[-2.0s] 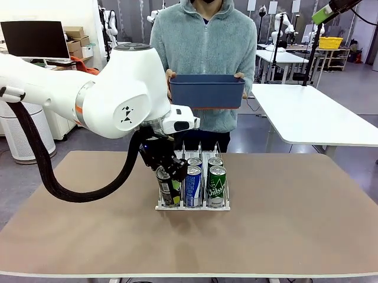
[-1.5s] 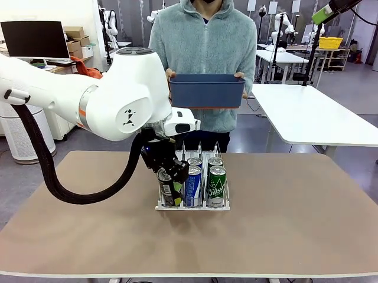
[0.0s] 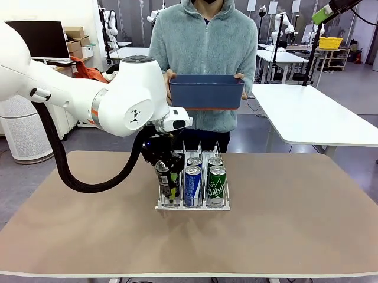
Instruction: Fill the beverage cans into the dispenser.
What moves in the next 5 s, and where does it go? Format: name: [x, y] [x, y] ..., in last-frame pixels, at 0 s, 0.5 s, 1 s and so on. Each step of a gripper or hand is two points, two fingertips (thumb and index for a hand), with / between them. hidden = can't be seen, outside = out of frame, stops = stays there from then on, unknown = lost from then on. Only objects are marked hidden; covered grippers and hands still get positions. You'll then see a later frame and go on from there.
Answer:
black beverage can: [168, 180] [169, 179] [170, 187] stops
hand on the right: [234, 76]/[243, 96] [234, 75]/[244, 94] [234, 75]/[243, 94] [233, 75]/[243, 94] [233, 75]/[243, 94] [234, 74]/[243, 94] [234, 75]/[244, 94] [235, 75]/[245, 94] [236, 76]/[245, 95] [223, 74]/[228, 88] [207, 78]/[209, 86]
robot's left gripper: [175, 180]/[161, 174] [176, 179]/[162, 173] [178, 188]/[164, 182] [178, 189]/[164, 182] [181, 186]/[162, 177] [183, 186]/[161, 175] [183, 186]/[161, 176] [184, 183]/[162, 173] [157, 138]/[139, 126] [127, 65]/[113, 54] [128, 52]/[114, 42]

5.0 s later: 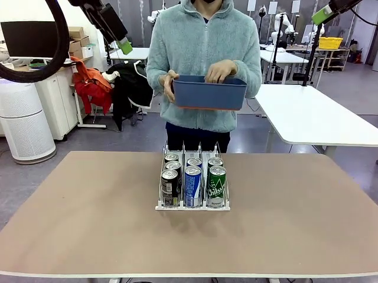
green soda can: hidden [210, 90] [236, 42] [262, 29] [279, 53] [281, 55] stops
blue beverage can: hidden hidden hidden hidden hidden [185, 97] [192, 94] [197, 93] stops
blue plastic bin: [209, 93] [209, 97] [201, 93] [190, 90] [179, 94] [181, 99] [190, 96] [197, 94] stops
hand on the left: [178, 76]/[174, 99] [178, 78]/[173, 101] [171, 75]/[166, 98] [160, 73]/[154, 95] [149, 77]/[142, 97] [151, 82]/[143, 100] [158, 81]/[153, 101] [164, 79]/[160, 101] stops
hand on the right: [207, 78]/[209, 86] [207, 84]/[211, 92] [230, 49]/[235, 51] [251, 39]/[259, 42] [264, 55]/[276, 66] [265, 56]/[277, 68] stops
robot's right gripper: [322, 21]/[314, 21] [322, 21]/[314, 21] [322, 21]/[314, 21] [322, 21]/[314, 21] [322, 21]/[314, 21] [322, 21]/[314, 21] [322, 21]/[314, 21] [314, 31]/[306, 32] [306, 38]/[296, 41] [296, 46]/[286, 49] [291, 50]/[282, 54]

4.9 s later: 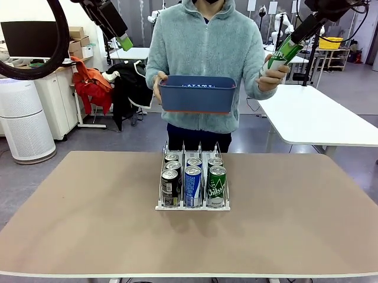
green soda can: [281, 57] [281, 58] [281, 58] [281, 58] [281, 58] [280, 60] [280, 63] [281, 72] [290, 118] [297, 160] [297, 160]
blue beverage can: [198, 93] [197, 93] [197, 93] [198, 93] hidden [191, 96] hidden hidden hidden hidden hidden
hand on the left: [166, 78]/[161, 100] [165, 78]/[159, 100] [165, 77]/[159, 99] [165, 77]/[160, 98] [163, 76]/[157, 98] [159, 80]/[154, 103] [160, 79]/[155, 102] [163, 77]/[159, 100] [167, 76]/[162, 99] stops
hand on the right: [268, 56]/[279, 68] [268, 57]/[279, 69] [267, 57]/[278, 70] [267, 57]/[278, 69] [267, 57]/[278, 70] [276, 61]/[310, 78] [256, 70]/[276, 90] [236, 77]/[235, 100] stops
robot's right gripper: [293, 49]/[283, 52] [290, 52]/[282, 55] [288, 53]/[282, 55] [289, 52]/[282, 54] [289, 53]/[282, 54] [288, 53]/[282, 55] [288, 53]/[282, 55] [290, 63]/[282, 65] [298, 112]/[289, 114] [303, 152]/[298, 155] [303, 151]/[298, 154]

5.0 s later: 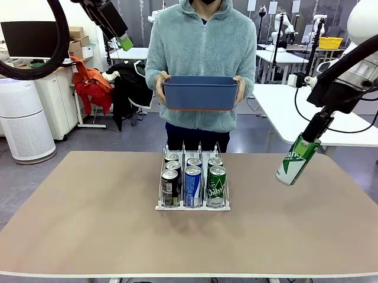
green soda can: [297, 160] [275, 171] [244, 181] [231, 183] [227, 181] [224, 180] [222, 178] [221, 179] [220, 182] [219, 185] [219, 186]
green soda can: [217, 186] [217, 186] [217, 186] [216, 186] [216, 184] [215, 183] [213, 179] [212, 175] stops
green soda can: [215, 176] [215, 176] [215, 176] [215, 175] [215, 174] [214, 173] [214, 169] stops
robot's right gripper: [303, 151]/[298, 154] [281, 163]/[273, 168] [246, 175]/[236, 183] [238, 175]/[229, 183] [236, 176]/[227, 185] [228, 171]/[220, 178] [226, 169]/[218, 176] [225, 169]/[217, 176] [223, 174]/[215, 181] stops

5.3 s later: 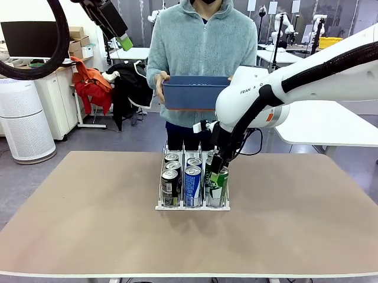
blue beverage can: [199, 93] [199, 93] [200, 93] [201, 93] hidden hidden [197, 73] [171, 70] [127, 66] [126, 73] [125, 77]
blue plastic bin: [199, 93] [200, 93] [201, 93] [201, 93] [201, 93] [200, 94] [201, 93] [203, 92] [207, 90] stops
hand on the left: [168, 77]/[164, 100] [169, 78]/[164, 100] [170, 77]/[165, 100] [170, 77]/[165, 100] [170, 76]/[165, 99] [189, 83]/[197, 88] [192, 76]/[202, 80] [174, 70]/[173, 76] [142, 65]/[120, 74] [141, 76]/[120, 83] [141, 78]/[119, 85]
hand on the right: [228, 78]/[235, 100] [228, 79]/[236, 100] [230, 79]/[236, 100] [230, 80]/[237, 101] [231, 81]/[237, 103] [230, 81]/[236, 103] [232, 81]/[236, 103] [234, 80]/[239, 102] [238, 79]/[243, 100] [239, 79]/[247, 98] [237, 78]/[246, 98]
robot's right gripper: [223, 170]/[213, 181] [226, 165]/[214, 176] [226, 166]/[215, 177] [227, 142]/[217, 154] [252, 80]/[243, 89] [274, 38]/[265, 44] [306, 19]/[294, 24] [310, 21]/[299, 26] stops

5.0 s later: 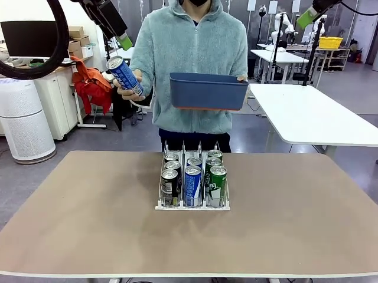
blue beverage can: [125, 77] [135, 78] [137, 78] [137, 78] [135, 78] [134, 78] [132, 77] [131, 76] stops
hand on the left: [141, 78]/[119, 85] [149, 80]/[128, 88] [152, 80]/[130, 88] [152, 80]/[130, 88] [150, 79]/[129, 87] [149, 79]/[128, 87] [148, 78]/[127, 86] [147, 78]/[126, 85] stops
robot's left gripper: [128, 48]/[113, 38] [128, 48]/[113, 38] [126, 52]/[112, 41] [129, 63]/[114, 51] [133, 65]/[118, 53] [134, 70]/[119, 59] [135, 74]/[118, 64] [136, 75]/[118, 65] [137, 77]/[122, 68] [136, 76]/[125, 70] [134, 76]/[123, 70]

